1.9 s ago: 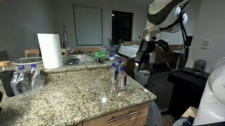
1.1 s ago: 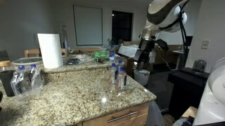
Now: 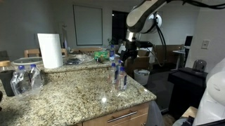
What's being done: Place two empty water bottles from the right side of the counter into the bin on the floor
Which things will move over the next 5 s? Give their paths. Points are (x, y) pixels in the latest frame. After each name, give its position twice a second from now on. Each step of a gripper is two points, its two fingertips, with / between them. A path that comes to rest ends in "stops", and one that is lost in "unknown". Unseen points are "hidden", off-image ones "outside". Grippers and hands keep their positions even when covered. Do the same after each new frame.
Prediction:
clear water bottle with blue cap: (122, 79) (122, 79) (122, 79) (123, 79) (133, 75) (140, 70) (145, 68) (146, 70) (147, 73) (146, 77) (144, 84)
gripper: (131, 64)/(123, 66) (127, 67)/(120, 69) (125, 71)/(121, 72) (125, 71)/(122, 72) (136, 68)/(133, 69) (146, 63)/(142, 62) (151, 63)/(147, 61) (150, 67)/(146, 66) (150, 68)/(147, 67) (150, 72)/(147, 71) (146, 80)/(143, 79)

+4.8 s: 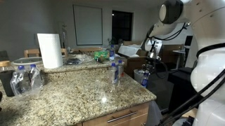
clear water bottle with blue cap: (145, 80) (144, 87) hidden hidden hidden hidden hidden hidden hidden hidden hidden
gripper: (147, 77)/(144, 75) (146, 84)/(143, 83) (144, 87)/(141, 86) (144, 89)/(140, 88) (150, 92)/(145, 91) (151, 89)/(142, 88) (154, 80)/(145, 78) (159, 71)/(150, 70) (150, 63)/(141, 62) (139, 55)/(130, 53) (136, 53)/(128, 52)

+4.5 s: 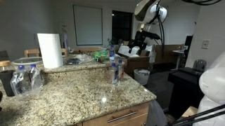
clear water bottle with blue cap: (113, 74) (113, 74) (113, 74) (113, 74) (113, 74) (114, 74) (116, 73) (128, 68) (134, 70) (138, 74) (142, 77)
gripper: (139, 55)/(130, 53) (136, 53)/(127, 52) (124, 54)/(115, 54) (122, 63)/(114, 64) (118, 62)/(110, 63) (116, 65)/(112, 65) (116, 65)/(113, 65) (129, 60)/(126, 60) (148, 57)/(144, 57) (147, 63)/(144, 63) (145, 72)/(142, 71)

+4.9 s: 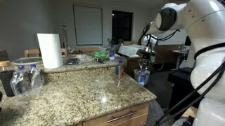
gripper: (145, 71)/(142, 71) (144, 72)/(141, 72) (142, 82)/(139, 82) (145, 88)/(142, 88) (144, 88)/(141, 88) (142, 89)/(139, 89) (141, 89)/(138, 89) (145, 94)/(142, 94) (145, 94)/(142, 94) (147, 95)/(142, 95) (149, 92)/(140, 94)

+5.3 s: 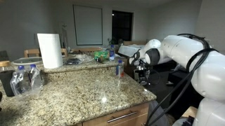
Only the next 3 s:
gripper: (149, 88)/(140, 89) (152, 76)/(143, 77) (146, 72)/(138, 74) (141, 71)/(134, 74) (139, 70)/(132, 73) (141, 69)/(135, 73) (142, 67)/(135, 71)

